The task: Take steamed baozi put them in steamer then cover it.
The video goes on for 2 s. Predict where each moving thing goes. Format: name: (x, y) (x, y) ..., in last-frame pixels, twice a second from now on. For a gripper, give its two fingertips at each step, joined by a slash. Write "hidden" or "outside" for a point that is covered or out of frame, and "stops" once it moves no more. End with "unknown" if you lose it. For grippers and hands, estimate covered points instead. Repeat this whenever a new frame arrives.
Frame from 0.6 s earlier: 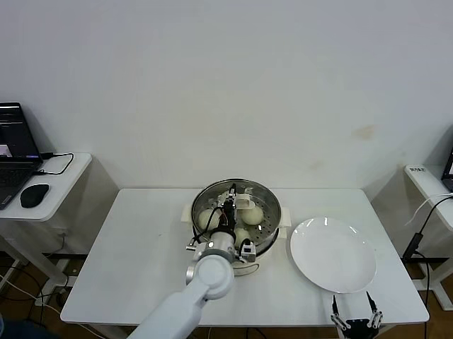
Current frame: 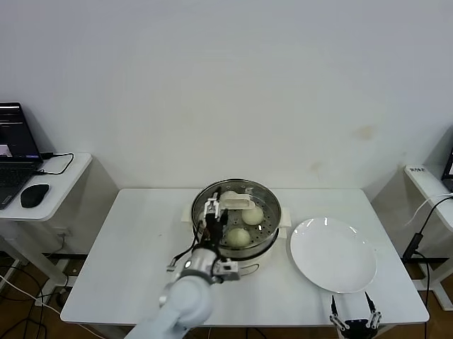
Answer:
robot's left gripper: (223, 186)/(229, 207) (182, 213)/(209, 230) (138, 255)/(172, 259) (134, 278)/(166, 278) (132, 287)/(164, 287)
robot's right gripper: (369, 295)/(337, 297) (365, 291)/(334, 294) (354, 287)/(323, 291) (338, 285)/(308, 290) (331, 285)/(301, 291)

